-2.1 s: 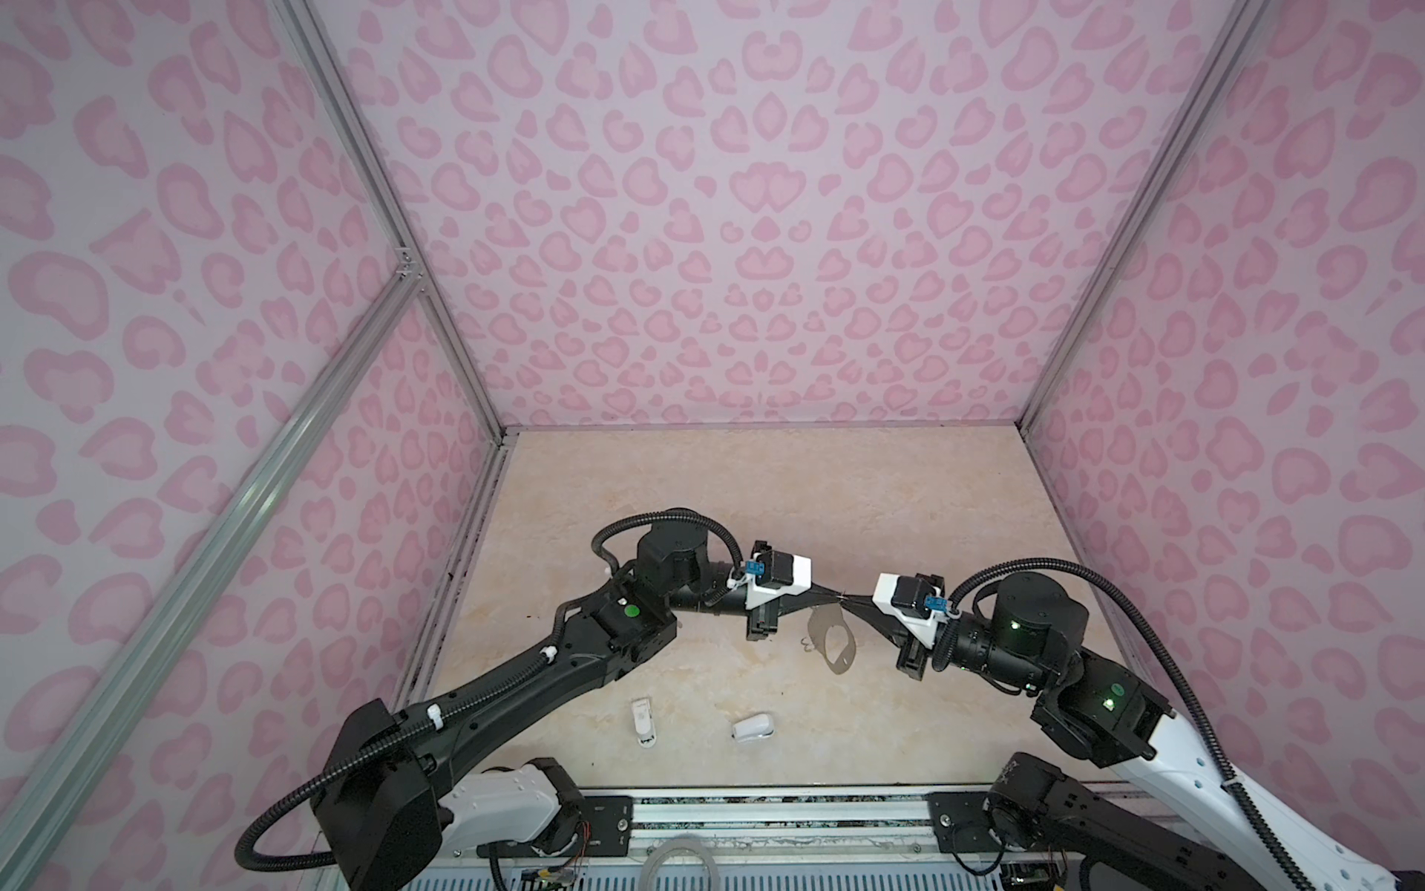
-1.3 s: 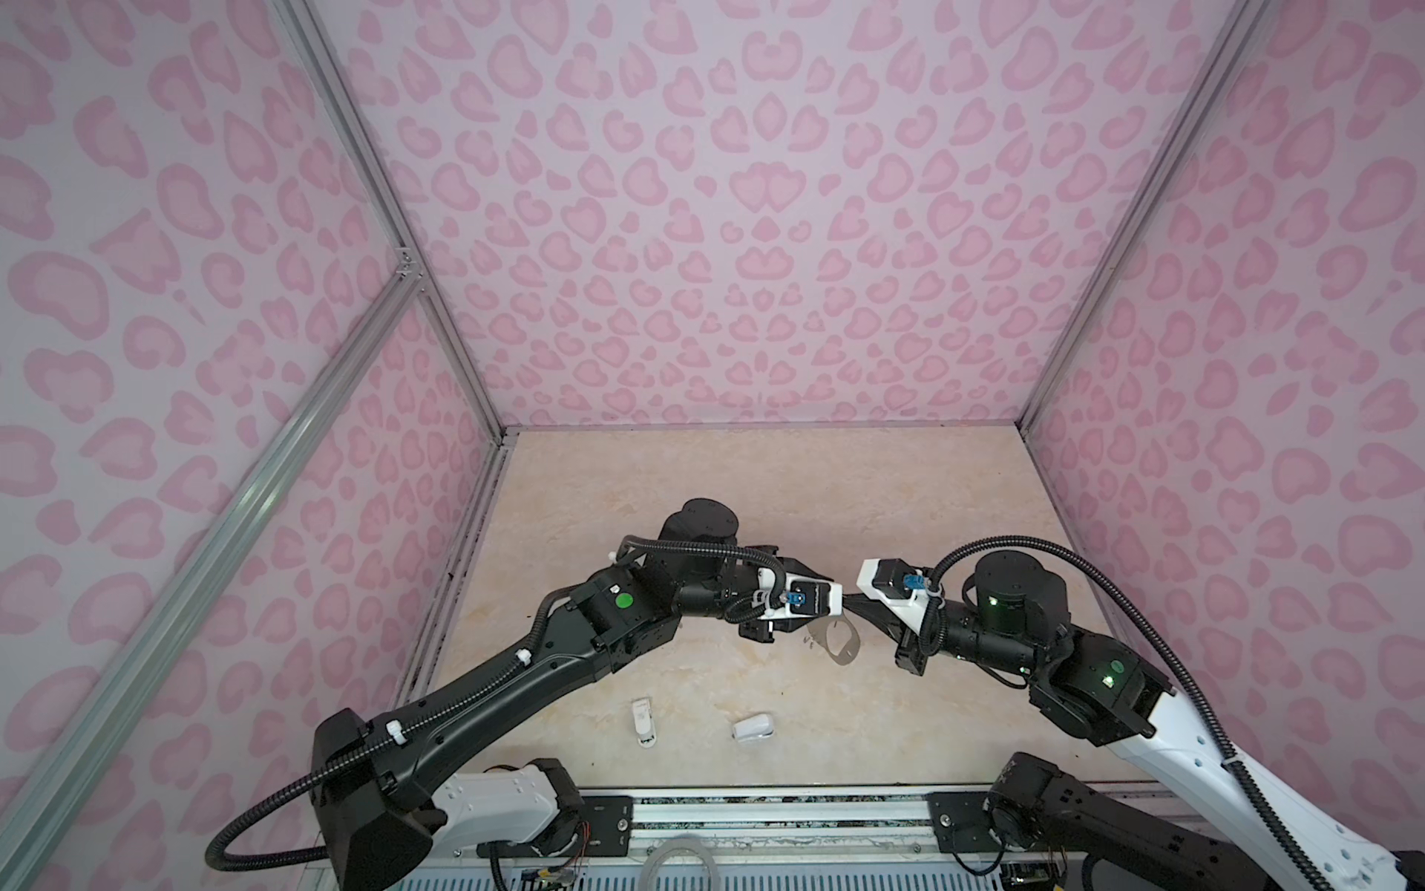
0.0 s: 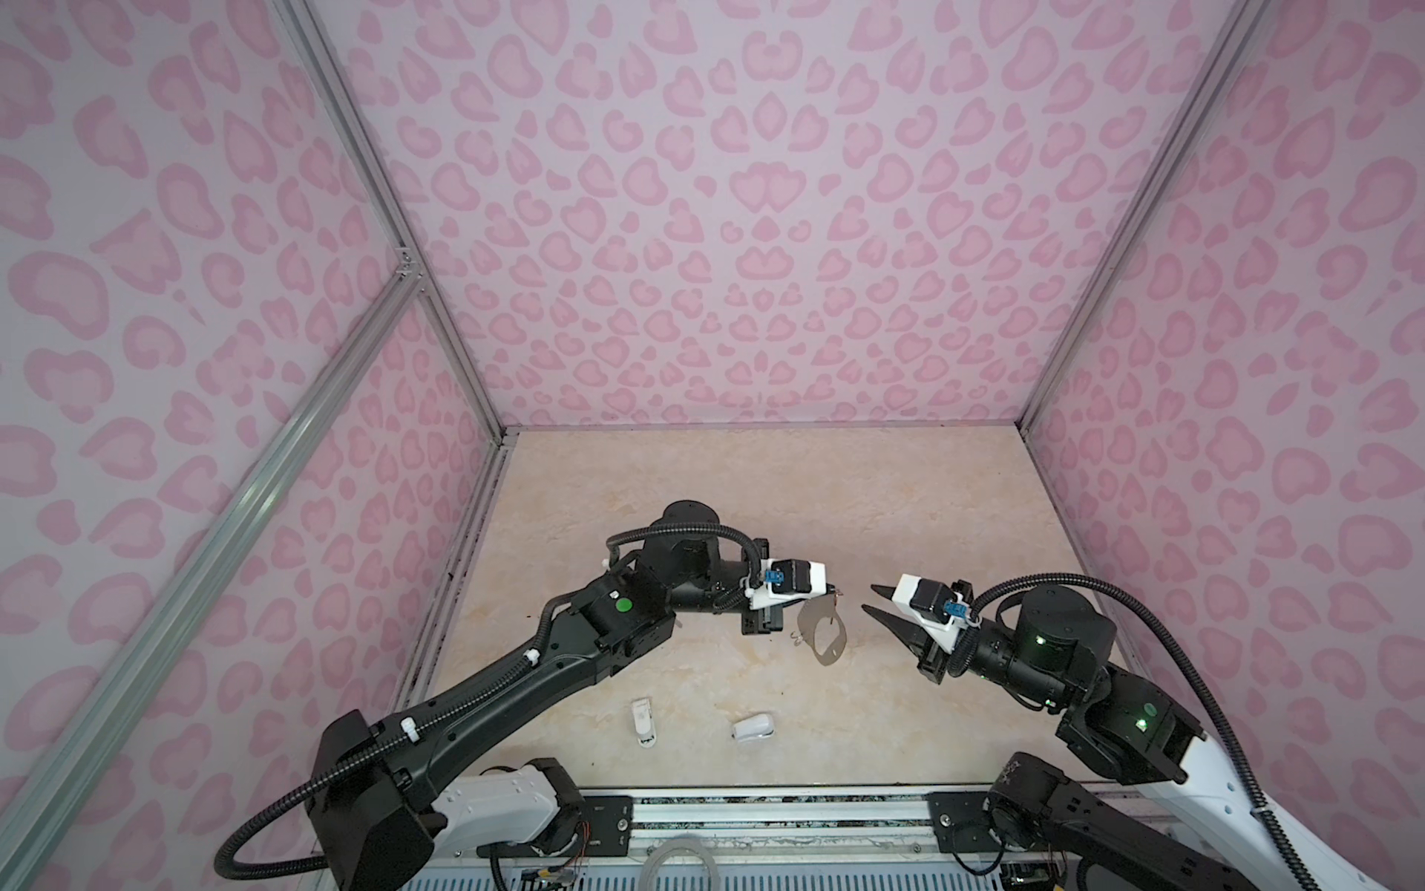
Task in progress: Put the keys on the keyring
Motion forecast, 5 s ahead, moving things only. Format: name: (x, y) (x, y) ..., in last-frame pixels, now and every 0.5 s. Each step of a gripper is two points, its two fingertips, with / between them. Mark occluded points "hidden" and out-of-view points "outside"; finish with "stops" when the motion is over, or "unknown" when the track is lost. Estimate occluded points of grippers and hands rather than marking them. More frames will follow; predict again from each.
robot's right gripper: (863, 605)/(870, 589) (846, 597)/(851, 586) (856, 587)/(861, 577) (851, 583)/(852, 582) (846, 588)/(846, 588) (848, 601)/(855, 587) (837, 605)/(847, 583) (845, 596)/(856, 574) (835, 602)/(846, 580) stops

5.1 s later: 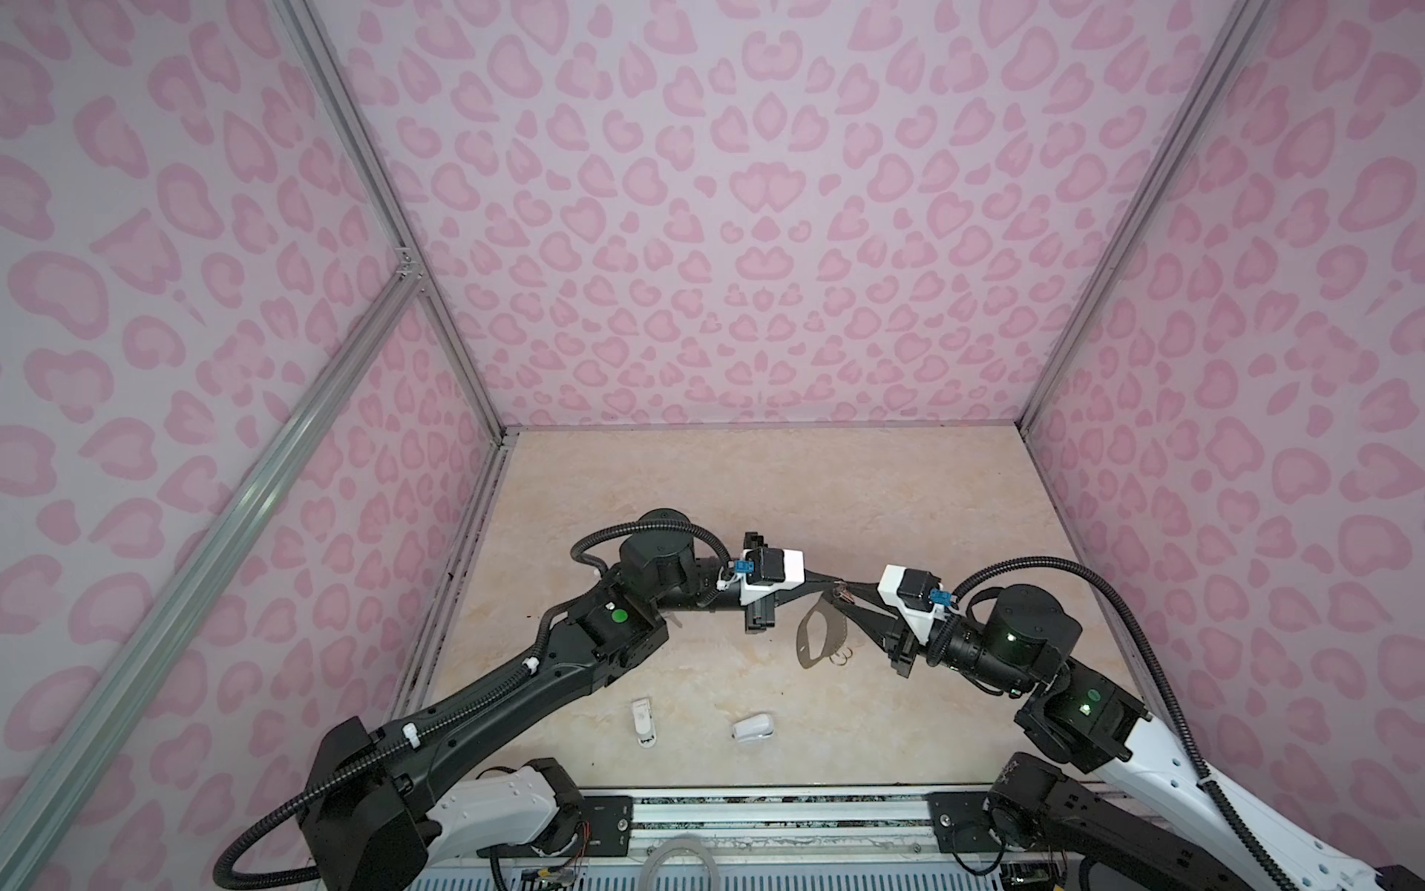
metal keyring plate: (822, 628) (817, 622) (823, 625) (826, 621) (829, 617) (819, 619) (805, 619) (776, 615) (768, 615) (789, 621) (811, 628)
key with red tag: (842, 595) (841, 597) (838, 599) (839, 593) (842, 585) (841, 584) (837, 584) hidden hidden hidden (893, 633)
robot's left gripper: (836, 581)/(836, 581) (836, 581)/(836, 581) (836, 581)/(836, 581) (837, 582)/(837, 582) (832, 579)/(833, 579) (824, 587)/(824, 587) (805, 565)/(813, 600) (674, 500)/(707, 521) (652, 509)/(699, 527) (653, 511)/(703, 531) (659, 486)/(711, 509)
robot's right gripper: (835, 601)/(841, 587) (835, 607)/(843, 588) (829, 606)/(837, 588) (826, 594)/(829, 589) (837, 586)/(838, 585) (839, 584)/(839, 583) (831, 584)/(832, 583) (776, 583)/(776, 582) (803, 591)/(803, 590) (858, 626)/(859, 625) (888, 630)/(888, 630)

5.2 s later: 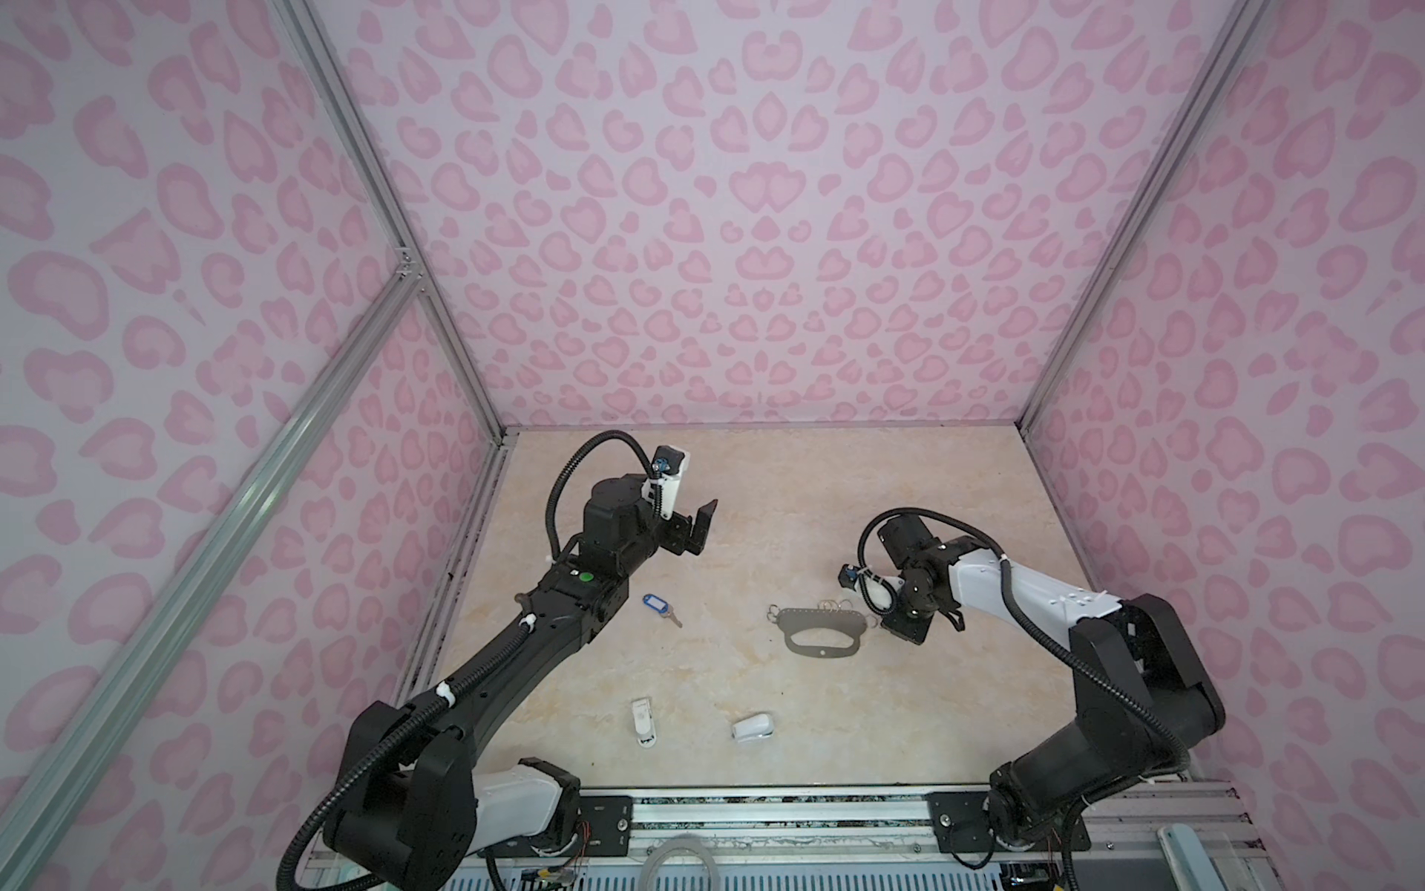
robot's left gripper: (663, 478)/(714, 502) (644, 486)/(699, 501) (612, 551)/(667, 543) (615, 559)/(667, 548) (625, 570)/(674, 560) (634, 565)/(681, 555) (636, 564)/(682, 555) (642, 564)/(688, 555) stops
robot's right gripper: (895, 627)/(898, 620) (914, 587)/(931, 569) (850, 590)/(876, 567) (802, 584)/(832, 569) (776, 607)/(797, 592) (761, 603)/(780, 589) (768, 607)/(788, 592) (793, 601)/(812, 587) (776, 612)/(788, 601) (776, 628)/(782, 622) (785, 627)/(788, 624)

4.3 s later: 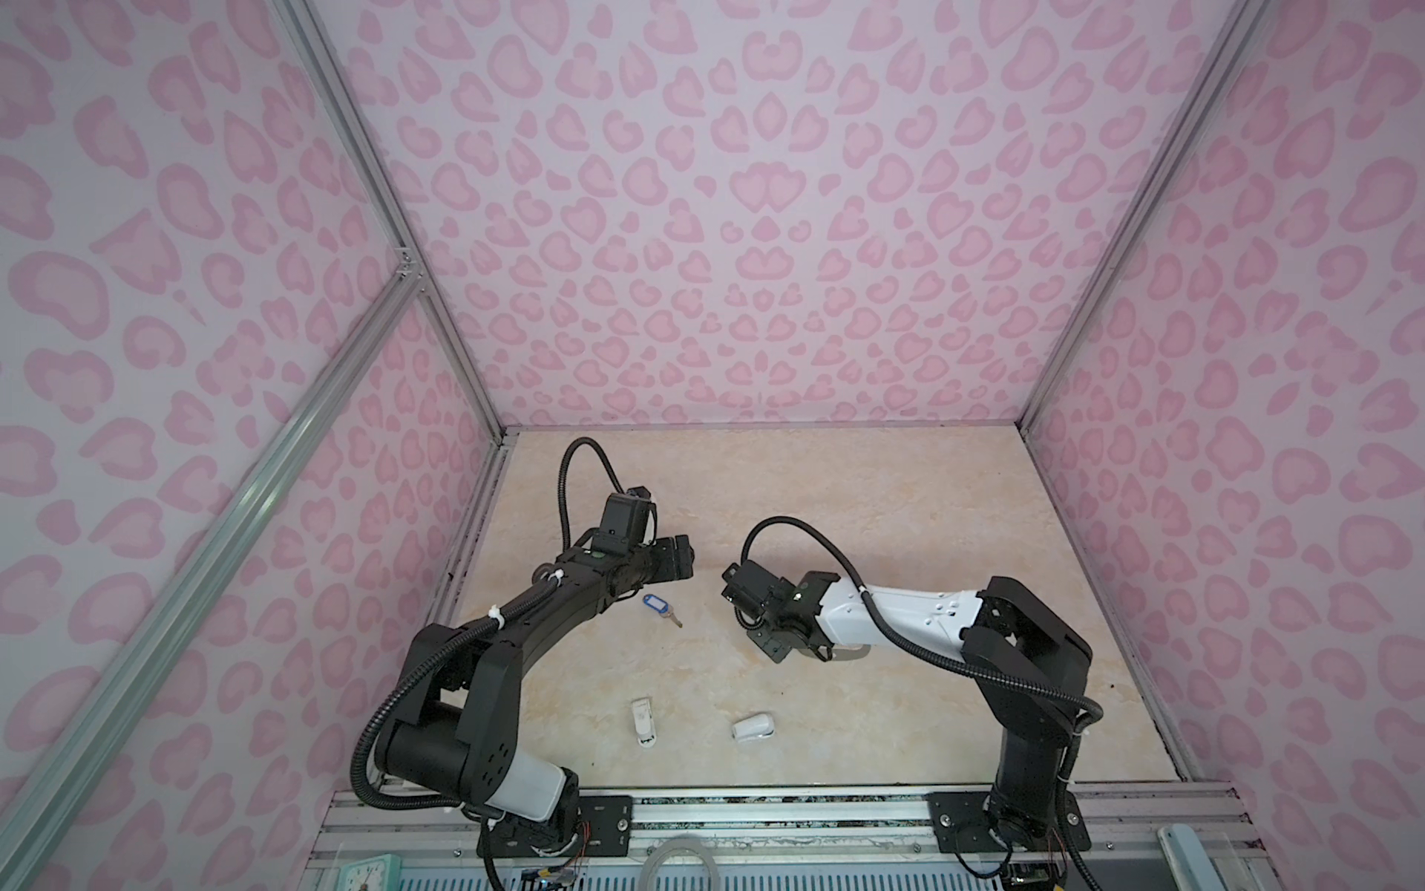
metal keyring plate: (830, 635) (830, 635) (830, 635) (830, 635) (830, 635) (828, 635) (810, 631) (779, 617) (800, 629) (783, 641) (774, 638)
key with red tag: hidden hidden hidden hidden hidden hidden hidden (796, 634) (821, 645) (762, 674) (762, 662)
robot's left gripper: (647, 561)/(691, 555) (647, 562)/(692, 556) (648, 562)/(692, 556) (650, 561)/(693, 555) (651, 562)/(694, 555) (651, 561)/(693, 554) (647, 533)/(689, 531) (691, 524)/(722, 547) (742, 565)/(753, 600) (772, 586)/(775, 615) (785, 602)/(785, 619)
robot's right gripper: (777, 624)/(782, 618) (781, 629)/(784, 626) (788, 626)/(792, 620) (787, 620)/(796, 611) (781, 626)/(788, 618) (788, 620)/(788, 619) (787, 615)/(787, 615) (800, 605)/(800, 604) (800, 607)/(800, 606) (797, 616)/(797, 616) (794, 619)/(794, 618)

